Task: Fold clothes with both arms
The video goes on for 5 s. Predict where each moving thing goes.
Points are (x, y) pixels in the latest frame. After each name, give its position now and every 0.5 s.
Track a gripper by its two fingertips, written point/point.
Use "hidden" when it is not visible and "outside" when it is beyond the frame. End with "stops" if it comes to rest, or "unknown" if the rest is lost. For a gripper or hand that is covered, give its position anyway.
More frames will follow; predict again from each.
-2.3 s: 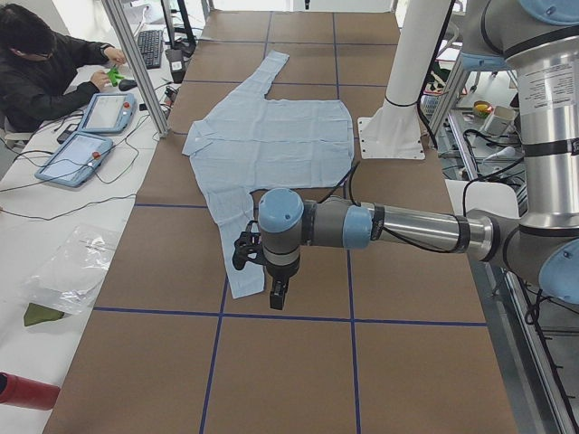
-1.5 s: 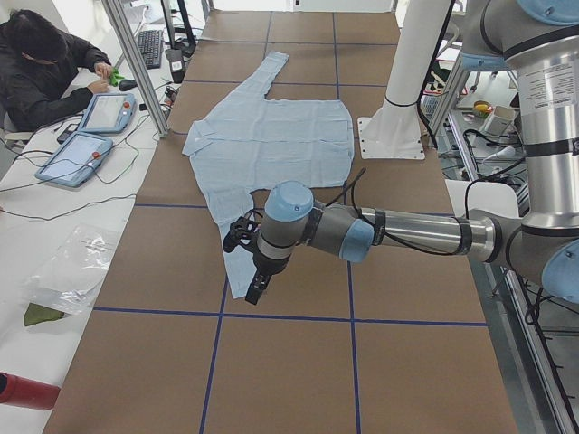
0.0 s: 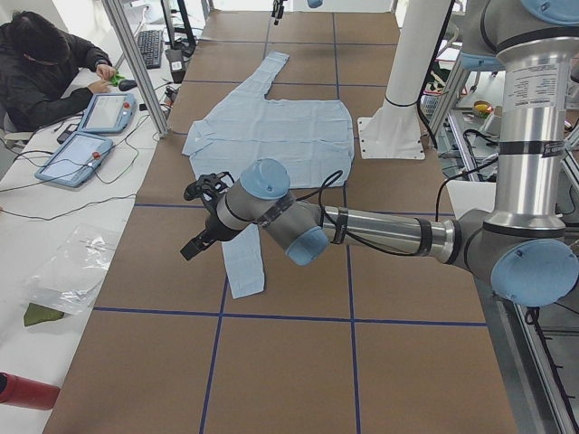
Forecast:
robot's right gripper: (276, 26)/(273, 19) (272, 44)/(271, 37) (274, 51)/(273, 46) (274, 54)/(274, 49) (274, 54)/(274, 52) (272, 52)/(272, 52) (263, 45)/(263, 45) (249, 51)/(249, 51) (240, 75)/(240, 75) (231, 93)/(231, 93) (235, 111)/(235, 111)

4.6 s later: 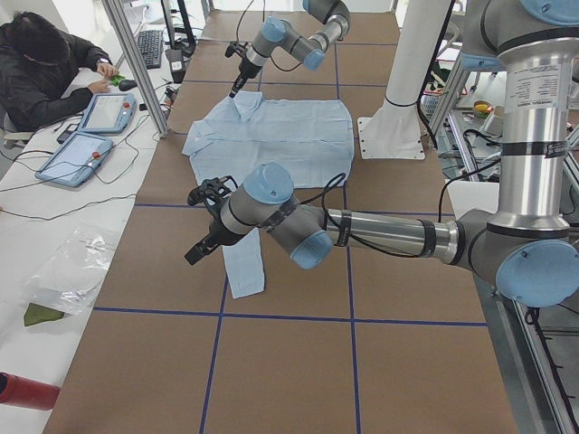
robot's left gripper: (191, 261)/(218, 242) (192, 261)/(218, 242) (192, 261)/(218, 242) (192, 262)/(218, 243) (191, 263)/(217, 244) (190, 269)/(217, 251) (213, 280)/(231, 256) (234, 283)/(244, 259) (251, 284)/(257, 266) (259, 290)/(265, 272) (259, 290)/(265, 274)
robot's right gripper: (231, 98)/(231, 98) (237, 116)/(237, 116) (244, 126)/(244, 126) (238, 131)/(242, 123) (231, 125)/(237, 113) (218, 100)/(224, 88) (225, 59)/(227, 48) (244, 29)/(242, 22) (250, 24)/(248, 17) stops

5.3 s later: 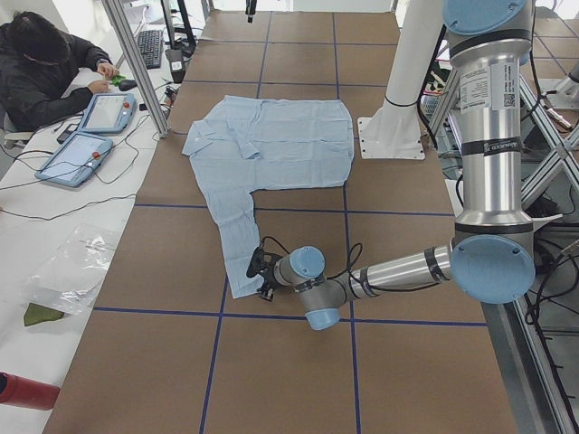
light blue long-sleeved shirt: (262, 156) (262, 156) (262, 156) (262, 156) (263, 155) (264, 153) (265, 150) (268, 147) stops
robot's left gripper: (260, 290)/(265, 274) (260, 290)/(265, 275) (261, 290)/(265, 278) (263, 283)/(263, 283) (259, 264)/(259, 264) (242, 210)/(242, 210) (227, 157)/(227, 157) (240, 112)/(241, 112) (255, 97)/(255, 97) (268, 100)/(268, 100) (268, 109)/(274, 96)

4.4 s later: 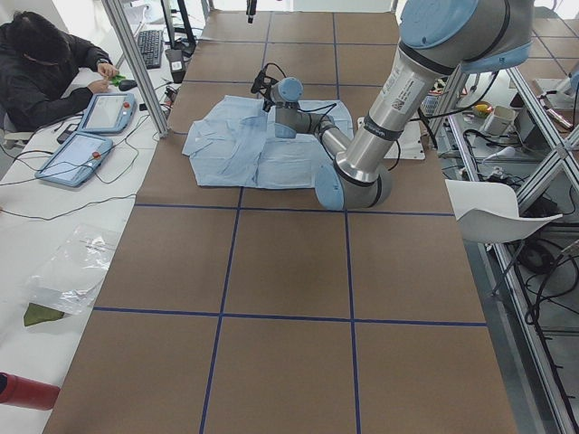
robot's left gripper: (267, 99)/(267, 99) (268, 107)/(272, 98) (267, 117)/(275, 100) (272, 126)/(281, 109) (285, 148)/(295, 130) (312, 178)/(316, 159) (335, 187)/(335, 171) (339, 185)/(339, 177) (339, 184)/(339, 179) (339, 181)/(339, 181) (339, 176)/(339, 175)
robot's right gripper: (250, 24)/(249, 17) (250, 24)/(249, 17) (251, 29)/(251, 21) (266, 54)/(268, 46) (299, 75)/(301, 66) (314, 83)/(317, 75) (315, 84)/(317, 76) (315, 84)/(318, 76) (315, 84)/(318, 76) (316, 85)/(318, 77) (320, 84)/(322, 77)

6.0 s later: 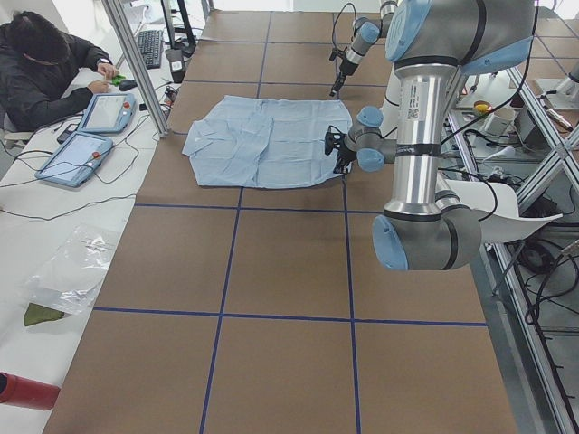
light blue long-sleeved shirt: (271, 145) (271, 145) (271, 145) (271, 145) (271, 145) (270, 143) (272, 139) (278, 129) (277, 134) (274, 139) (268, 140)
robot's left gripper: (335, 172)/(335, 172) (335, 171)/(335, 171) (335, 170)/(335, 170) (334, 170)/(334, 170) (334, 170)/(334, 170) (334, 167)/(334, 167) (336, 156)/(336, 155) (354, 126)/(354, 126) (343, 125)/(343, 125) (293, 125)/(293, 125) (260, 130)/(260, 130)
robot's right gripper: (331, 97)/(332, 92) (333, 101)/(334, 96) (335, 102)/(336, 99) (336, 103)/(336, 100) (337, 103)/(337, 101) (338, 102)/(338, 102) (339, 90)/(339, 90) (346, 61)/(346, 61) (338, 55)/(338, 55) (308, 54)/(308, 54) (274, 72)/(274, 72)

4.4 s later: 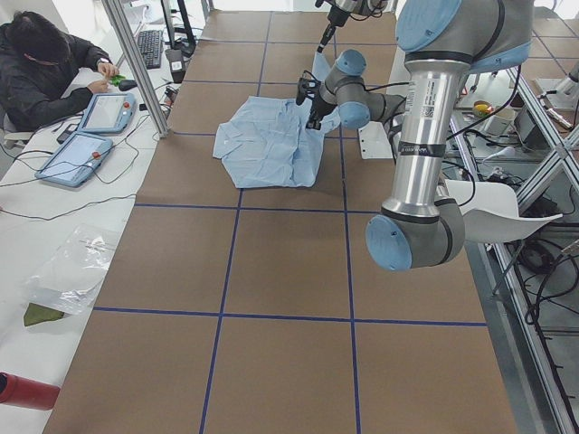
light blue long-sleeved shirt: (276, 138) (269, 140) (263, 142) stops
robot's left gripper: (305, 127)/(305, 127) (266, 127)/(266, 126) (248, 144)/(248, 144) (234, 158)/(234, 158) (232, 161)/(232, 161) (229, 168)/(229, 168) (228, 169)/(228, 169) (237, 170)/(244, 159) (264, 189)/(272, 170) (282, 187)/(287, 170) (292, 186)/(296, 171)
robot's right gripper: (317, 53)/(317, 53) (281, 68)/(282, 68) (263, 76)/(263, 76) (255, 82)/(255, 81) (249, 85)/(250, 85) (247, 89)/(247, 89) (247, 89)/(247, 88) (246, 86)/(249, 78) stops

